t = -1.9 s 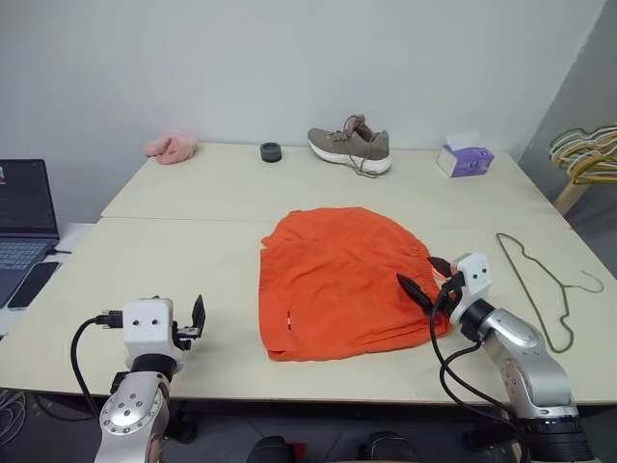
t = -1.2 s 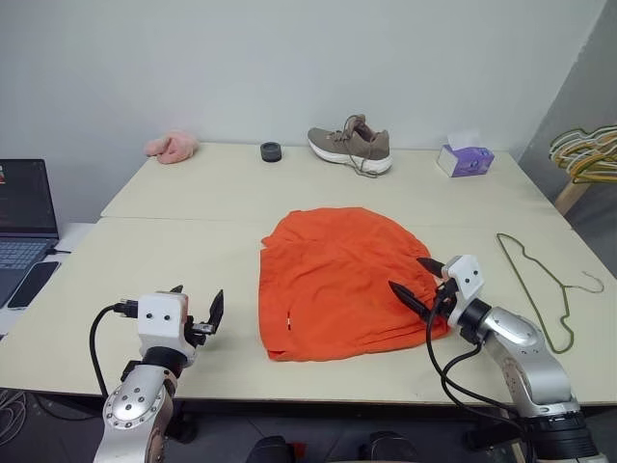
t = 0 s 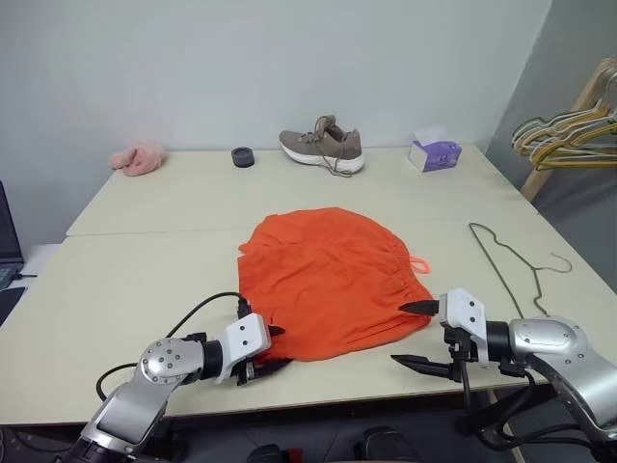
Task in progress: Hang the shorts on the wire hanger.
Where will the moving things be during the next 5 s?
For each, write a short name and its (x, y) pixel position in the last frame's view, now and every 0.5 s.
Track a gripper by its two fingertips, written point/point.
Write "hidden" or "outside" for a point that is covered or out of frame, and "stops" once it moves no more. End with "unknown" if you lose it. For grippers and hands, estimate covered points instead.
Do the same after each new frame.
orange shorts: (326, 286) (320, 274) (317, 256) (318, 236) (314, 186) (280, 101) (293, 267) (304, 300) (309, 322) (310, 340) (310, 342)
green wire hanger: (516, 272) (507, 268) (504, 267) (501, 265) (497, 260) (489, 252) (495, 258) (499, 261) (501, 263) stops
left gripper: (285, 331)/(293, 360) (278, 323)/(284, 329) (272, 296)/(278, 301) (265, 233)/(269, 238) (250, 137)/(253, 142) (170, 17)/(173, 24) (228, 351)/(232, 355) (229, 383)/(232, 388) (232, 400)/(234, 416) (255, 375)/(258, 434) (309, 287)/(321, 337)
right gripper: (390, 356)/(398, 308) (396, 326)/(399, 290) (393, 269)/(393, 264) (390, 223)/(390, 219) (389, 148)/(389, 142) (375, 83)/(376, 77) (364, 294)/(365, 290) (391, 339)/(390, 334) (404, 366)/(399, 355) (414, 347)/(400, 323) (435, 252)/(469, 233)

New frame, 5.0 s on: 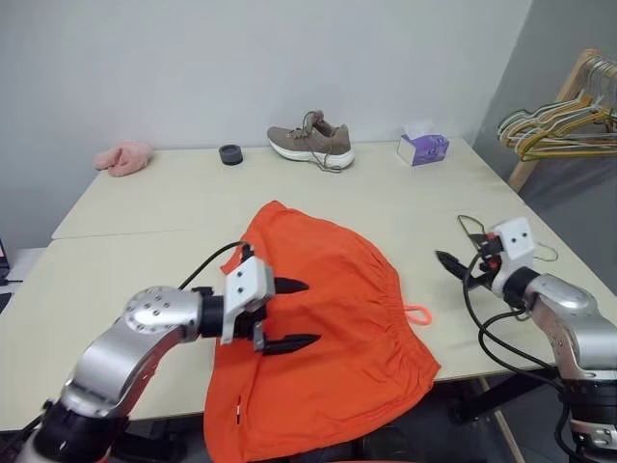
orange shorts: (310, 342) (298, 344) (297, 344) (298, 344) (299, 343) (300, 342) (298, 342) stops
green wire hanger: (505, 263) (479, 252) (478, 254) (428, 245) (377, 236) (342, 237) (329, 242) (322, 249) (328, 262) (333, 272) (336, 279)
left gripper: (309, 287)/(321, 337) (335, 253)/(346, 300) (339, 257)/(349, 305) (310, 246)/(325, 283) (282, 236)/(301, 261) (276, 247)/(292, 266) (290, 278)/(296, 288) (289, 291)/(292, 297) (286, 293)/(289, 297) (287, 297)/(290, 301) (289, 301)/(292, 305)
right gripper: (435, 252)/(469, 233) (481, 267)/(511, 258) (485, 278)/(495, 274) (452, 259)/(458, 255) (419, 241)/(421, 236) (392, 230)/(392, 225) (379, 230)/(379, 225) (372, 241)/(373, 230) (389, 271)/(395, 229) (392, 287)/(397, 253) (390, 298)/(392, 284)

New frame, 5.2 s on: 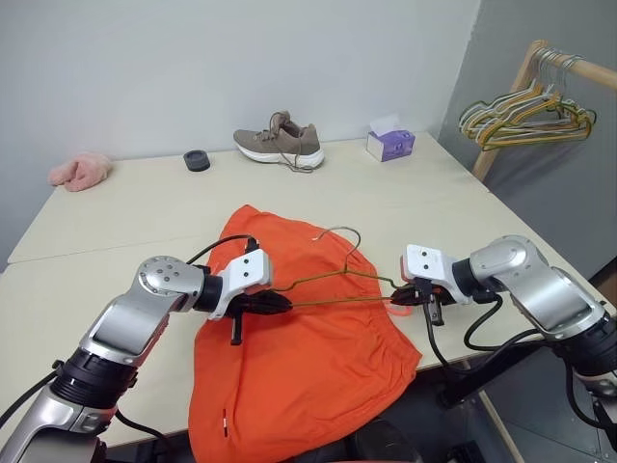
orange shorts: (293, 343) (293, 343) (292, 343) (282, 346) (277, 347) (276, 347) (271, 343) (265, 338) (260, 335) stops
green wire hanger: (337, 283) (349, 283) (408, 267) (451, 288) (423, 289) (409, 294) (385, 293) (362, 291) (346, 291) (339, 277) (329, 266)
left gripper: (290, 303)/(293, 307) (291, 272)/(300, 303) (267, 260)/(281, 288) (268, 265)/(281, 293) (268, 269)/(280, 297) (265, 265)/(278, 293) (250, 250)/(265, 274) (234, 235)/(252, 254) (224, 231)/(243, 250) (216, 246)/(234, 266) (211, 257)/(228, 280)
right gripper: (389, 302)/(390, 296) (403, 310)/(404, 305) (443, 320)/(445, 315) (480, 353)/(482, 349) (456, 356)/(458, 351) (441, 363)/(443, 358) (422, 355)/(424, 350) (404, 348)/(405, 343) (392, 343)/(393, 339) (382, 322)/(383, 318) (371, 304)/(372, 299)

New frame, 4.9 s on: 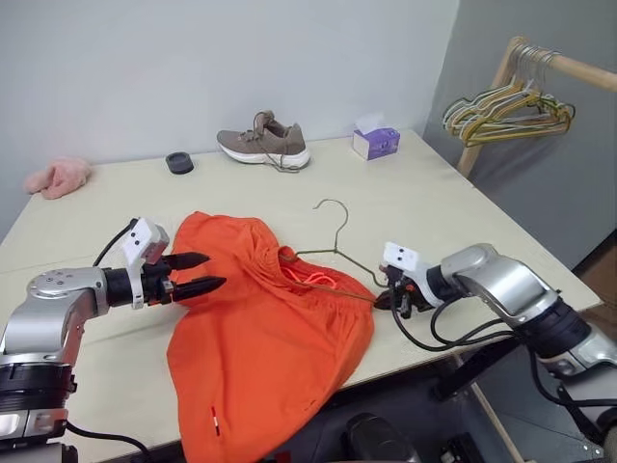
orange shorts: (262, 330) (259, 332) (255, 334) (251, 337) (252, 338) (254, 340) (253, 339) (253, 338) (256, 335) (258, 333) (277, 340)
green wire hanger: (333, 266) (316, 264) (298, 261) (288, 260) (292, 258) (296, 254) (293, 248) (291, 243) (288, 235) (285, 227) (286, 250)
left gripper: (210, 258)/(227, 280) (217, 255)/(231, 281) (224, 253)/(236, 282) (232, 262)/(241, 281) (241, 283)/(244, 287) (243, 288)/(245, 291) (241, 283)/(244, 286) (240, 279)/(243, 282) (239, 276)/(242, 279) (238, 272)/(241, 276) (232, 296)/(235, 299)
right gripper: (373, 306)/(374, 301) (363, 295)/(364, 290) (353, 284)/(355, 279) (347, 278)/(349, 273) (365, 281)/(366, 268) (370, 303)/(377, 275) (338, 325)/(350, 304) (330, 323)/(335, 319) (337, 311)/(341, 308) (344, 300)/(347, 296) (367, 292)/(369, 288)

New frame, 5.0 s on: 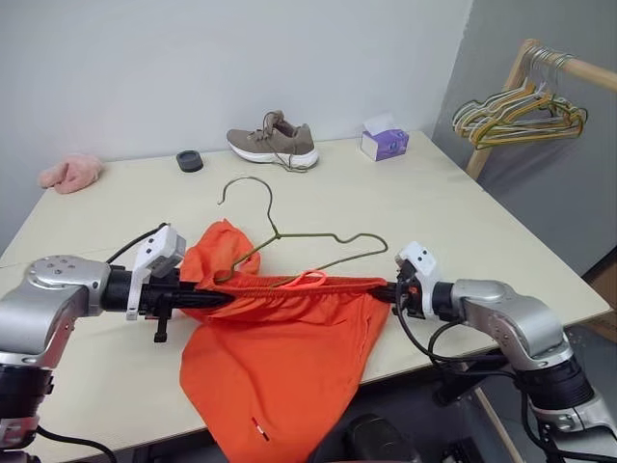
orange shorts: (277, 340) (276, 344) (277, 344) (280, 344) (278, 345) (277, 341) (280, 341) (280, 341) (281, 340) (291, 334) (308, 326)
green wire hanger: (286, 250) (281, 269) (278, 275) (276, 279) (273, 286) (280, 286) (281, 292) (283, 292) (286, 291) (297, 277) (328, 259)
left gripper: (232, 296)/(235, 299) (220, 311)/(223, 313) (216, 312)/(219, 315) (214, 312)/(217, 315) (207, 315)/(210, 319) (210, 304)/(213, 308) (213, 308)/(216, 312) (219, 310)/(222, 313) (222, 310)/(225, 313) (227, 278)/(234, 298) (229, 252)/(237, 275)
right gripper: (367, 292)/(369, 288) (371, 293)/(373, 289) (373, 293)/(375, 289) (376, 293)/(378, 289) (372, 297)/(374, 293) (365, 288)/(367, 284) (346, 305)/(349, 274) (351, 320)/(359, 281) (339, 312)/(347, 284) (346, 300)/(348, 296) (367, 296)/(370, 292)

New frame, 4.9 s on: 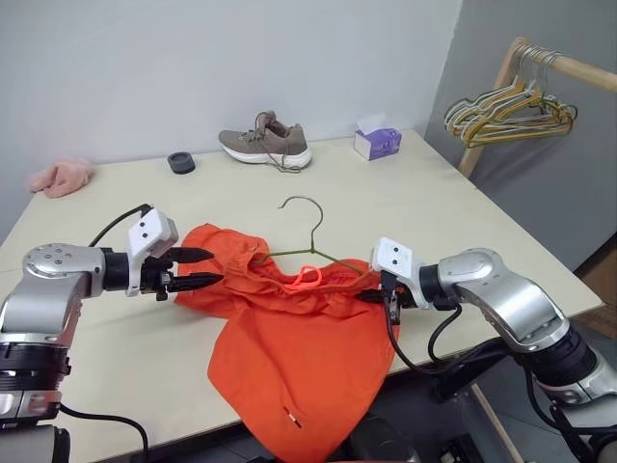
orange shorts: (296, 329) (357, 315) (449, 293) (541, 270) (586, 267) (589, 275) (592, 283) (591, 289) (589, 297) (595, 317) (604, 338)
green wire hanger: (310, 263) (400, 240) hidden hidden hidden hidden hidden hidden hidden hidden hidden
left gripper: (215, 255)/(224, 277) (283, 242)/(289, 268) (337, 224)/(345, 253) (390, 206)/(402, 238) (419, 192)/(432, 226) (421, 192)/(435, 226) (423, 193)/(437, 227) (424, 198)/(436, 233) (422, 200)/(434, 236) (338, 214)/(358, 237) (233, 230)/(263, 237)
right gripper: (354, 297)/(357, 293) (422, 289)/(425, 286) outside outside outside outside outside outside outside outside (378, 216)/(415, 197)

